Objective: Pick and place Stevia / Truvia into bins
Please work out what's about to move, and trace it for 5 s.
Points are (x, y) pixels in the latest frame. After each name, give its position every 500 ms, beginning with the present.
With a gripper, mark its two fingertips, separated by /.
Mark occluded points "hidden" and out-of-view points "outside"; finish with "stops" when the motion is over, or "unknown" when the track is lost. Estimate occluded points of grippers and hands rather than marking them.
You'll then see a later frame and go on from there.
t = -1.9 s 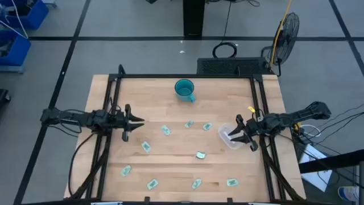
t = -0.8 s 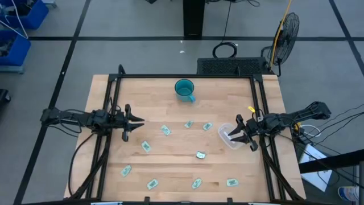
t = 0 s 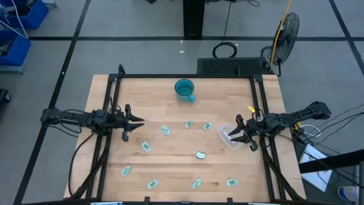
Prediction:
robot's left gripper: (144, 121)/(144, 124) (144, 121)/(144, 124) (144, 121)/(144, 124) (144, 121)/(144, 124) (144, 121)/(144, 124) (143, 112)/(144, 115) (143, 112)/(144, 116) (143, 112)/(144, 115) (134, 95)/(136, 98) (145, 97)/(147, 101) (154, 106)/(155, 109)

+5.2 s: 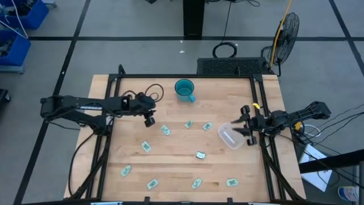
robot's left gripper: (155, 108)/(156, 111) (162, 115)/(163, 118) (162, 121)/(163, 124) (163, 122)/(164, 126) stops
robot's right gripper: (230, 128)/(229, 123) (225, 119)/(226, 115) (212, 122)/(212, 117) (208, 118)/(209, 113) (208, 113)/(209, 109) (205, 118)/(205, 113) (182, 137)/(180, 130) (170, 139)/(168, 132) (168, 136)/(166, 130) (171, 138)/(170, 131) (174, 135)/(174, 132)

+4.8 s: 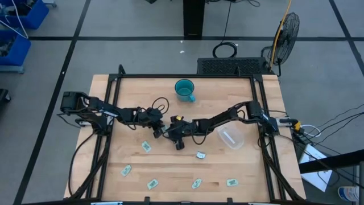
robot's left gripper: (161, 124)/(162, 127) (161, 124)/(162, 127) (161, 122)/(163, 125) (159, 119)/(160, 122) (158, 118)/(160, 121) (158, 117)/(160, 121) (158, 117)/(160, 121) (157, 117)/(159, 121) (157, 118)/(159, 121) (157, 117)/(159, 121) (160, 116)/(162, 119)
robot's right gripper: (174, 136)/(173, 131) (174, 129)/(174, 128) (173, 128)/(173, 128) (173, 129)/(173, 129) (175, 128)/(175, 127) (171, 127)/(171, 120) (173, 128)/(173, 124) (181, 125)/(181, 124) (229, 128)/(229, 127) (240, 133)/(241, 132) (234, 132)/(235, 128)

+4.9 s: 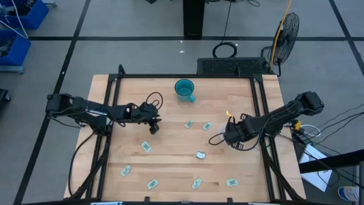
robot's right gripper: (238, 133)/(239, 129) (214, 128)/(215, 123) (205, 134)/(205, 129) (205, 132)/(205, 127) (206, 129)/(206, 127) (202, 127)/(202, 127) (216, 122)/(216, 122) (238, 129)/(238, 129) (232, 134)/(232, 134) (229, 138)/(229, 137) (218, 134)/(219, 131)

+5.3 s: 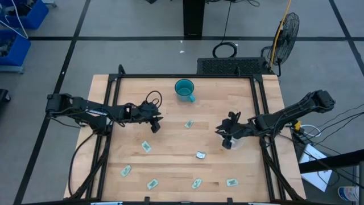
robot's left gripper: (161, 114)/(163, 117) (161, 114)/(163, 117) (161, 114)/(163, 117) (163, 112)/(165, 116) (163, 111)/(165, 115) (164, 111)/(166, 115) (168, 111)/(169, 114) (169, 112)/(170, 116) stops
robot's right gripper: (215, 131)/(216, 128) (212, 126)/(213, 121) (204, 130)/(205, 125) (203, 145)/(202, 137) (203, 141)/(202, 134) (203, 140)/(202, 133) (200, 140)/(200, 133) (195, 131)/(195, 124) (186, 126)/(186, 118) (189, 126)/(190, 120) (188, 122)/(188, 121)

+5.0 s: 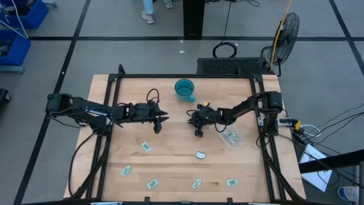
green sweetener packet: (146, 147) (146, 147) (146, 147) (146, 147) (146, 147) (147, 147) (151, 142) (157, 132) (166, 120) (171, 118) (172, 117)
robot's left gripper: (168, 114)/(169, 117) (167, 114)/(168, 118) (166, 115)/(167, 118) (159, 129)/(159, 133) (139, 138)/(142, 141) (140, 140)/(143, 143) (142, 143)/(144, 145) (147, 141)/(147, 141) (164, 116)/(164, 117) (170, 115)/(170, 115) (172, 115)/(172, 116)
robot's right gripper: (188, 122)/(188, 121) (203, 121)/(203, 120) (227, 130)/(228, 128) (214, 129)/(214, 123) (203, 126)/(203, 120) (203, 126)/(203, 120) (203, 125)/(203, 119) (202, 125)/(202, 118) (188, 123)/(188, 118) (177, 120)/(178, 116) (174, 119)/(175, 114)

